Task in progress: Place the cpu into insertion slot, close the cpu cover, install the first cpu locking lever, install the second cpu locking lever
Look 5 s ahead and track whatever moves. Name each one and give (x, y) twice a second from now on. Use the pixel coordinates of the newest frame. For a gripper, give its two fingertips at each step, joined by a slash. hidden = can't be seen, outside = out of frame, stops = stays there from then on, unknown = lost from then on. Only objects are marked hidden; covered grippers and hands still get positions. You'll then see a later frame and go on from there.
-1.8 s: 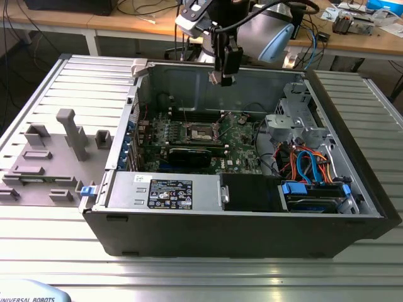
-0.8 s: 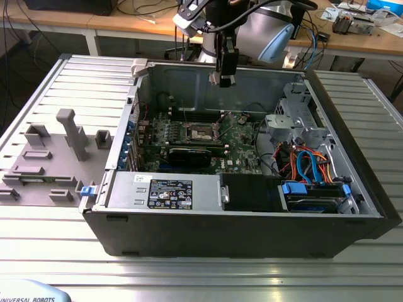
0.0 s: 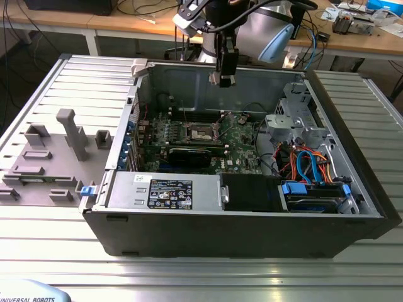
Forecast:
silver square CPU: (222, 79) (222, 79) (222, 80) (221, 81) (221, 81) (220, 82) (220, 82) (219, 84) (219, 85) (218, 87) (217, 89)
gripper: (224, 86)/(221, 74) (223, 86)/(221, 74) (223, 87)/(222, 75) (222, 88)/(222, 76) (222, 89)/(222, 77) (222, 89)/(222, 77) (221, 90)/(220, 78) (218, 91)/(217, 79) (218, 93)/(216, 81) stops

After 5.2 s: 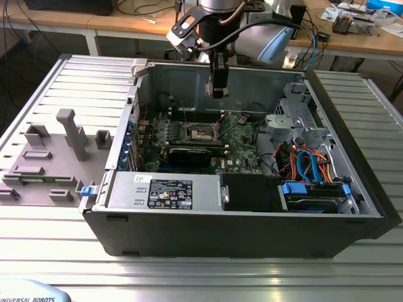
silver square CPU: (217, 89) (217, 91) (217, 93) (216, 95) (216, 97) (215, 99) (215, 100) (214, 100) (214, 101) stops
gripper: (217, 97)/(215, 84) (217, 99)/(215, 86) (217, 100)/(215, 88) (216, 101)/(215, 88) (216, 104)/(214, 92) (215, 106)/(214, 94) (215, 107)/(214, 95) stops

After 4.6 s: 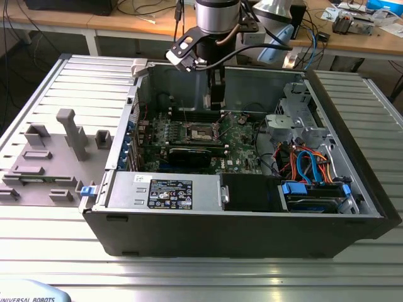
silver square CPU: (214, 102) (212, 104) (211, 106) (209, 108) (208, 111) (207, 114) (207, 115) (207, 115) (206, 116) (206, 120) (205, 123)
gripper: (215, 109)/(213, 97) (214, 110)/(213, 98) (212, 113)/(211, 101) (209, 115)/(208, 102) (208, 118)/(207, 106) (208, 121)/(206, 109) (207, 122)/(206, 110) (207, 122)/(206, 110) (207, 123)/(206, 111) (206, 127)/(205, 115) (205, 129)/(204, 117)

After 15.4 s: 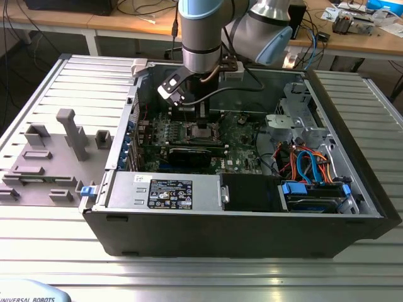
gripper: (202, 131)/(202, 126) (202, 127)/(202, 127) (202, 127)/(202, 127) (202, 127)/(202, 127) (202, 127)/(202, 127) (203, 127)/(203, 127) (203, 122)/(203, 122) (203, 119)/(203, 119) (204, 116)/(204, 116) (206, 116)/(206, 116) (209, 116)/(209, 116)

